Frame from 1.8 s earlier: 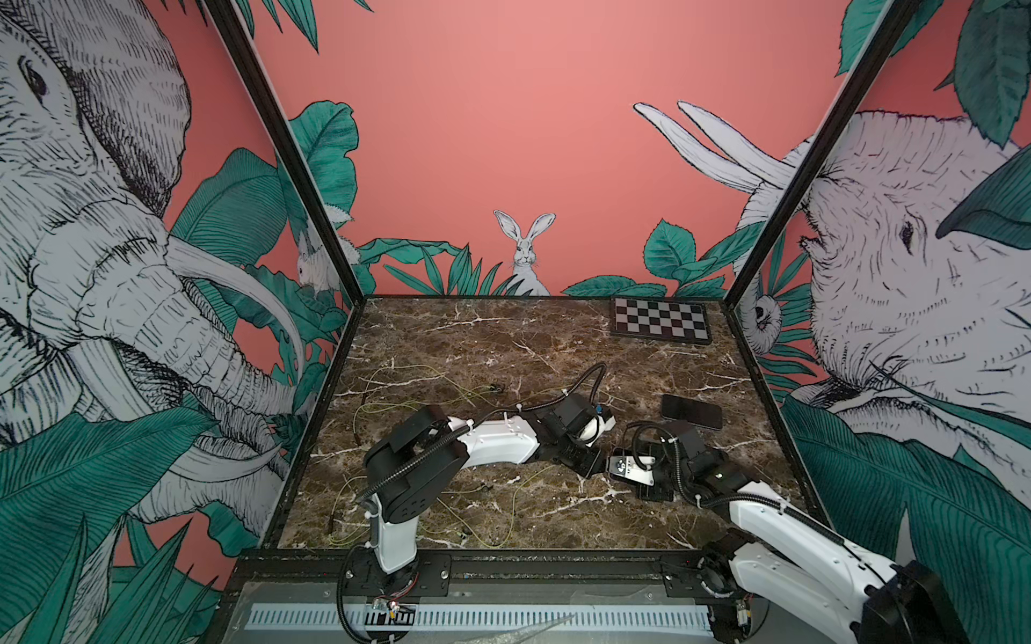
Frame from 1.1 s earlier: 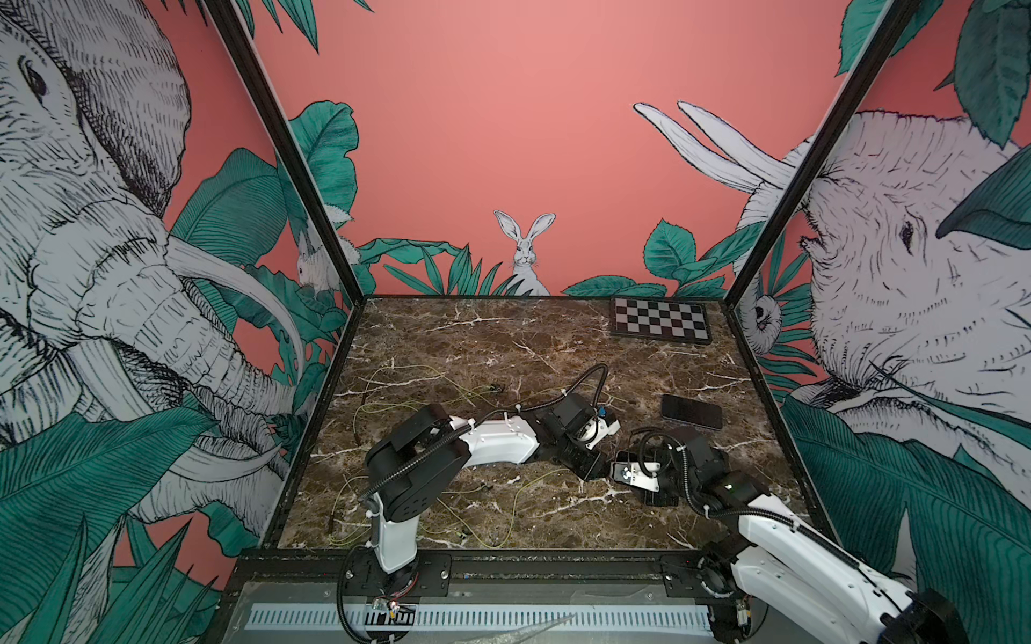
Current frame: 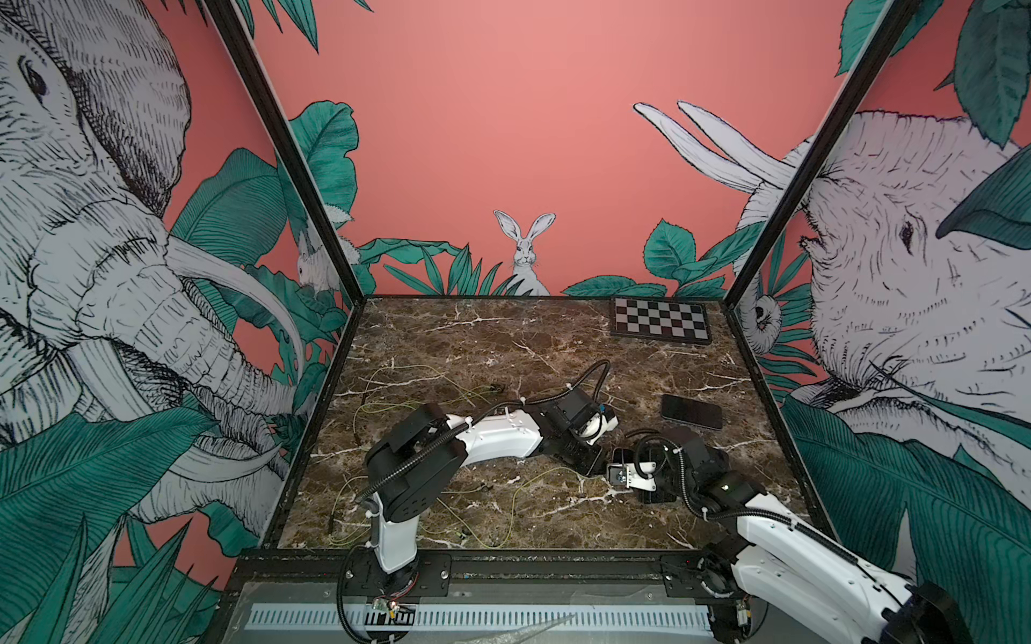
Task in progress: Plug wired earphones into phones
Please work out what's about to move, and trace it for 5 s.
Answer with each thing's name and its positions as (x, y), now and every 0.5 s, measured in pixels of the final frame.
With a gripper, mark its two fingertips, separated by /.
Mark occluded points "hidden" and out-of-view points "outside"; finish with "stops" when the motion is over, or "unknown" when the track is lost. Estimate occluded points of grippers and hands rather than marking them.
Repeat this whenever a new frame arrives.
black smartphone: (646, 485) (646, 485) (646, 485) (650, 489) (650, 491) (648, 491) (648, 490) (651, 495) (660, 502) (667, 501) (669, 497)
left gripper: (606, 473)/(609, 469) (606, 473)/(609, 469) (606, 474)/(609, 469) (610, 477)/(613, 473) (609, 479)/(614, 473) (601, 475)/(609, 466) (602, 469)/(610, 460) (596, 463)/(605, 452) (580, 452)/(591, 440) (569, 443)/(580, 430) (557, 438)/(568, 424)
right gripper: (652, 502)/(656, 472) (652, 502)/(656, 472) (653, 503)/(656, 472) (657, 508)/(660, 477) (656, 510)/(659, 479) (654, 510)/(658, 480) (654, 508)/(657, 477) (658, 513)/(662, 482) (667, 520)/(671, 488) (663, 508)/(669, 476) (641, 445)/(645, 418)

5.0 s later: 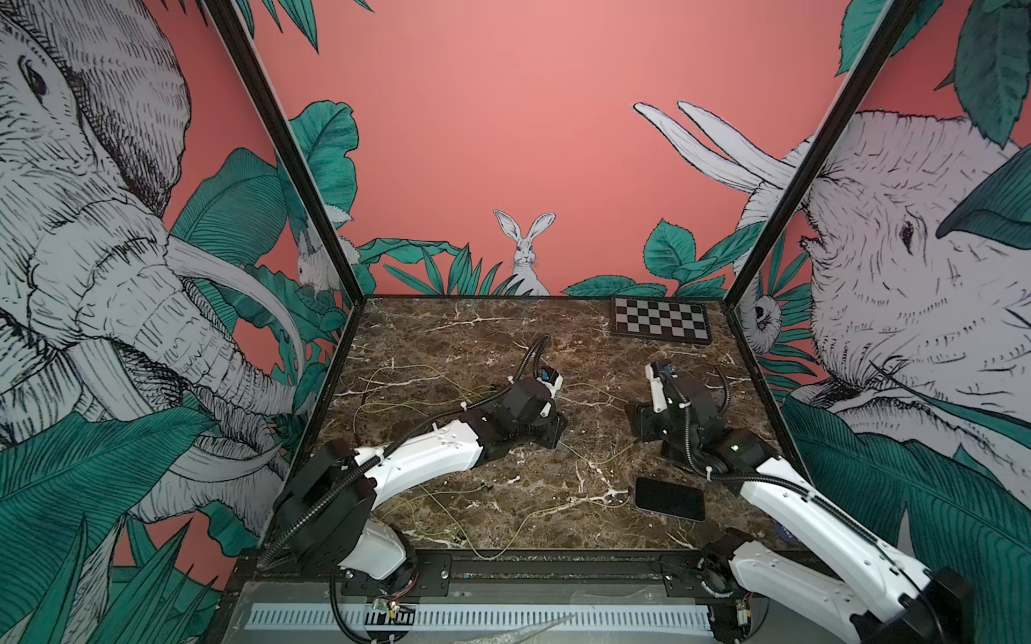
left gripper: (556, 438)/(567, 423) (553, 435)/(564, 420) (554, 437)/(565, 422) (555, 440)/(567, 426) (557, 443)/(568, 429) (561, 443)/(571, 430) (575, 423)/(580, 415) (591, 387)/(593, 382) stops
right gripper: (640, 440)/(643, 412) (635, 454)/(633, 431) (632, 444)/(632, 423) (630, 441)/(632, 423) (629, 437)/(633, 423) (627, 435)/(631, 426) (626, 416)/(628, 411) (620, 377)/(623, 373) (601, 366)/(604, 361) (595, 369)/(599, 364) (593, 369)/(596, 364)

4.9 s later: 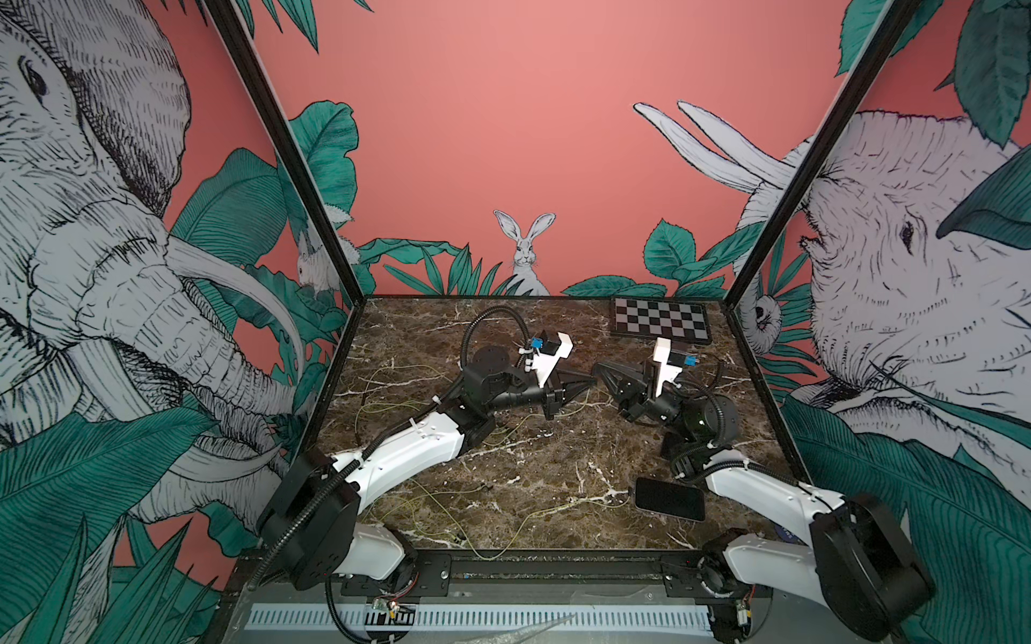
left gripper: (596, 385)/(594, 375) (596, 383)/(594, 375) (596, 382)/(596, 378) (595, 382)/(595, 378) (581, 382)/(581, 378) (573, 392)/(573, 388) (564, 406)/(564, 401) stops
right gripper: (593, 369)/(596, 364) (593, 369)/(596, 364) (591, 370)/(595, 365) (588, 373)/(596, 364) (590, 377)/(610, 359) (633, 423)/(650, 399) (680, 458)/(688, 429) (687, 466)/(694, 437) stops

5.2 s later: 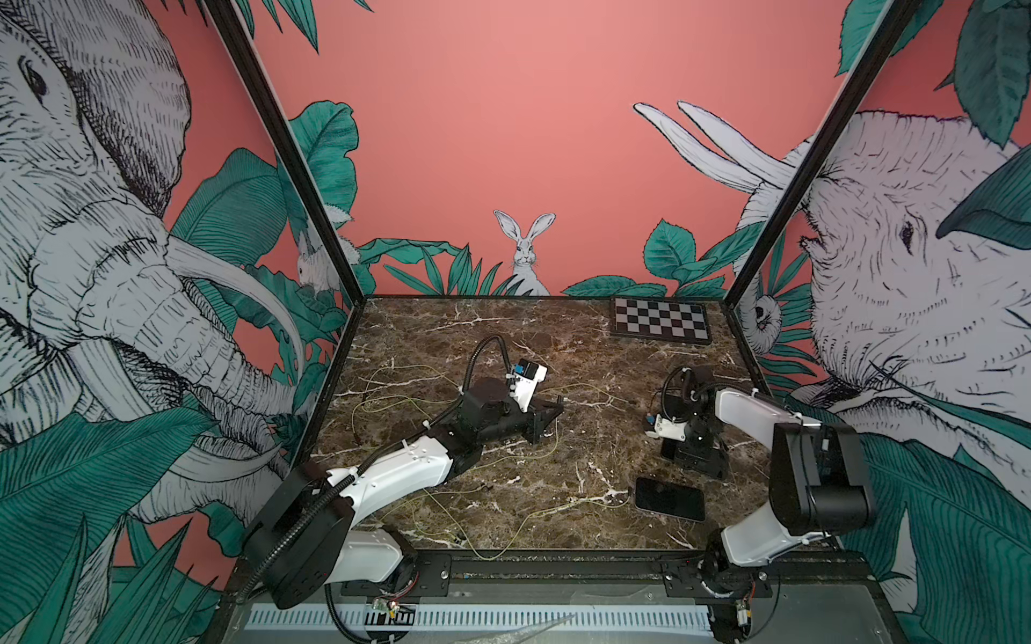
black smartphone: (694, 456) (690, 456) (679, 453) (664, 448) (653, 440) (648, 439) (645, 439) stops
left gripper: (564, 409)/(564, 404) (562, 408)/(562, 403) (567, 407)/(567, 402) (582, 407)/(582, 402) (605, 420)/(605, 415) (608, 425)/(608, 421) stops
right gripper: (694, 470)/(699, 443) (691, 470)/(696, 443) (683, 468)/(688, 440) (670, 464)/(675, 435) (661, 457)/(666, 428) (656, 455)/(661, 426) (653, 455)/(658, 426) stops

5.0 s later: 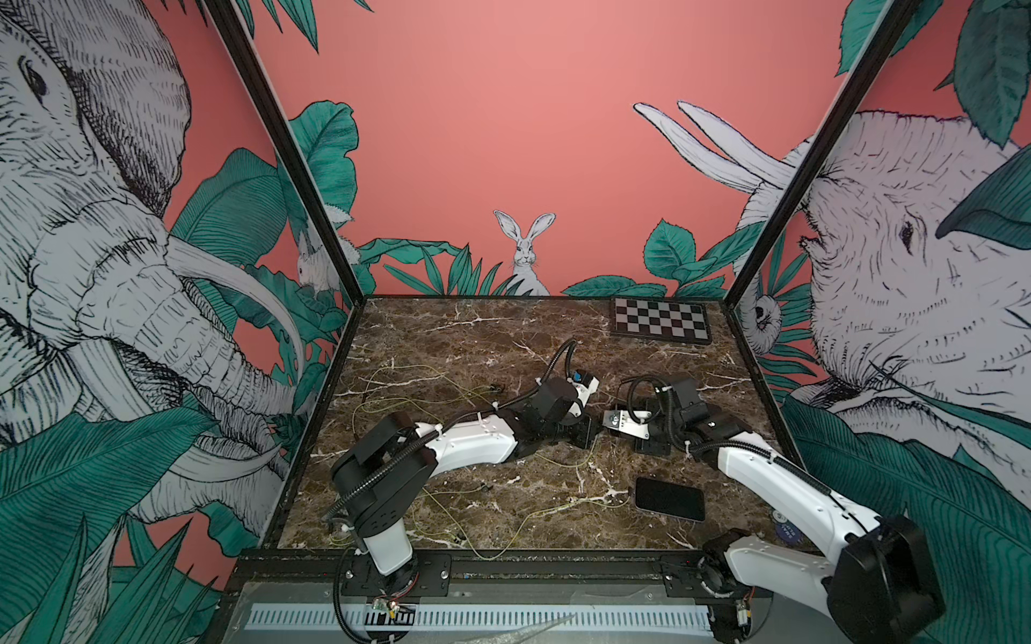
black smartphone: (638, 438) (636, 438) (654, 472) (652, 485) stops
left gripper: (603, 428)/(603, 423) (601, 433)/(603, 425) (580, 435)/(586, 420) (572, 431)/(578, 415) (567, 431)/(574, 415) (573, 427)/(581, 411) (578, 423)/(587, 408) (581, 423)/(589, 409) stops
right gripper: (646, 454)/(651, 425) (644, 454)/(649, 425) (664, 488)/(667, 459) (660, 502)/(664, 472) (652, 497)/(656, 465) (635, 474)/(637, 446) (618, 447)/(620, 425) (603, 419)/(610, 408) (595, 421)/(602, 409) stops

